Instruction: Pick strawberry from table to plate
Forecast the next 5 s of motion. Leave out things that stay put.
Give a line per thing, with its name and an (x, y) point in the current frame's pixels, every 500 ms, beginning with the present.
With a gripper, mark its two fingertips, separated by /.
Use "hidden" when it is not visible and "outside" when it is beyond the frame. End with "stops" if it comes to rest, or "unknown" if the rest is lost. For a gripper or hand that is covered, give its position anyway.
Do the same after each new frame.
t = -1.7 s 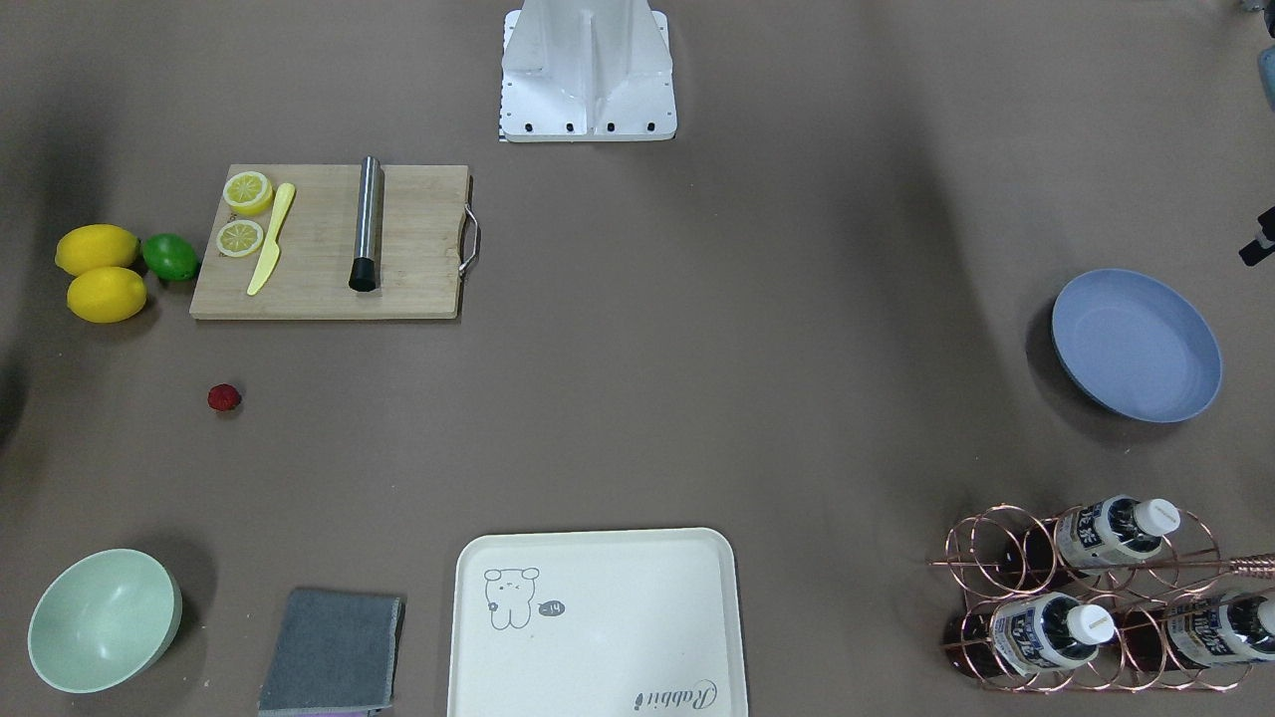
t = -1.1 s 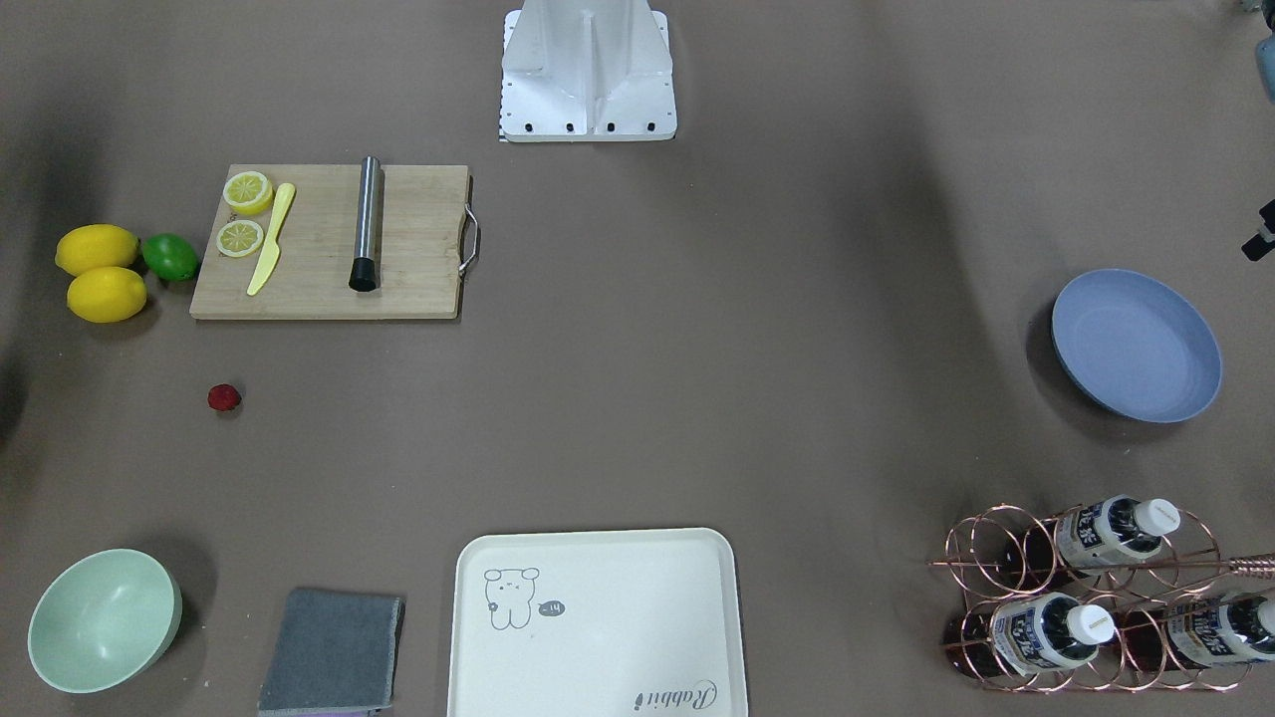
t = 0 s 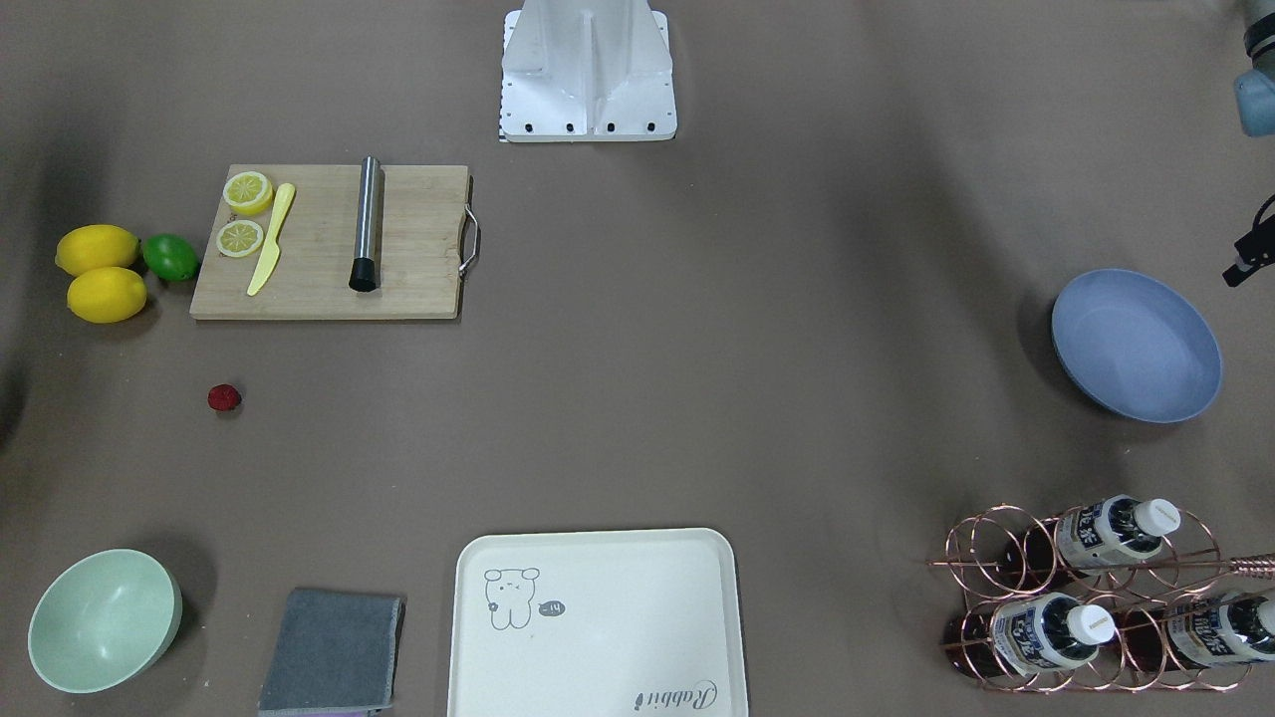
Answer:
blue plate: (1138, 345) (1138, 345) (1138, 345) (1120, 354) (1079, 374) (1016, 391) (822, 384) (651, 376) (620, 361) (589, 345) (576, 339)
robot's left gripper: outside/(1228, 284) (1270, 343)/(1206, 338) (1229, 353)/(1168, 346) (1213, 353)/(1169, 349) (1182, 358)/(1176, 357) (1104, 382)/(1101, 382) (879, 372)/(877, 372) (719, 344)/(717, 345) (658, 316)/(656, 317) (660, 309)/(639, 312) (679, 301)/(625, 309)
robot's right gripper: outside outside outside outside outside outside (22, 371)/outside (91, 386)/(4, 403) (148, 387)/(65, 403) (200, 387)/(119, 403) (231, 392)/(155, 407)

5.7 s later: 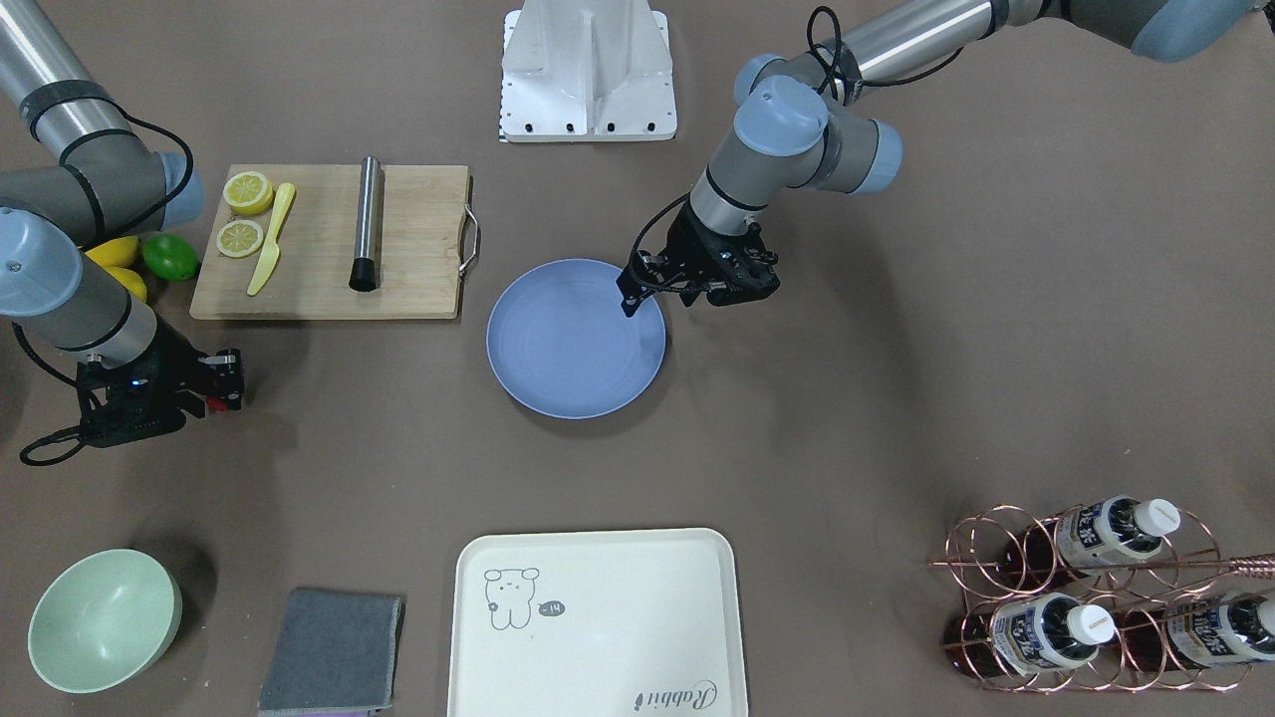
red strawberry: (223, 398) (268, 388) (343, 374) (489, 352) (561, 338) (577, 330) stops
robot's left gripper: (681, 303)/(627, 312) (683, 305)/(629, 314) (742, 323)/(686, 329) (880, 354)/(820, 355) (912, 361)/(852, 361) (926, 361)/(866, 361) (1018, 346)/(958, 343) (1222, 304)/(1155, 291) outside outside outside
robot's right gripper: (240, 403)/(198, 412) (246, 397)/(221, 403) (370, 380)/(344, 385) (526, 351)/(502, 354) (580, 341)/(558, 344) (593, 335)/(547, 341) (418, 352)/(340, 362) outside outside outside outside

